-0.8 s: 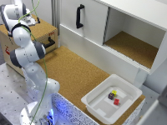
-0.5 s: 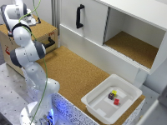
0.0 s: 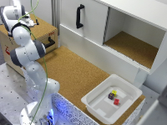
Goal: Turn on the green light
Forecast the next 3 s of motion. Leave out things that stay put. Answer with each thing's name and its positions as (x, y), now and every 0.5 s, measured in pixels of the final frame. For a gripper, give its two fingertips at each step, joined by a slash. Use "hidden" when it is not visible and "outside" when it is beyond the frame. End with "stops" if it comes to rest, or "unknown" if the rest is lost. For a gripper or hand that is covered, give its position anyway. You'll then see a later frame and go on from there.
gripper: (21, 32)/(21, 32) (22, 35)/(22, 35) (20, 29)/(20, 29) (22, 28)/(17, 29) (24, 28)/(14, 30) (25, 28)/(14, 30) (26, 27)/(16, 29)

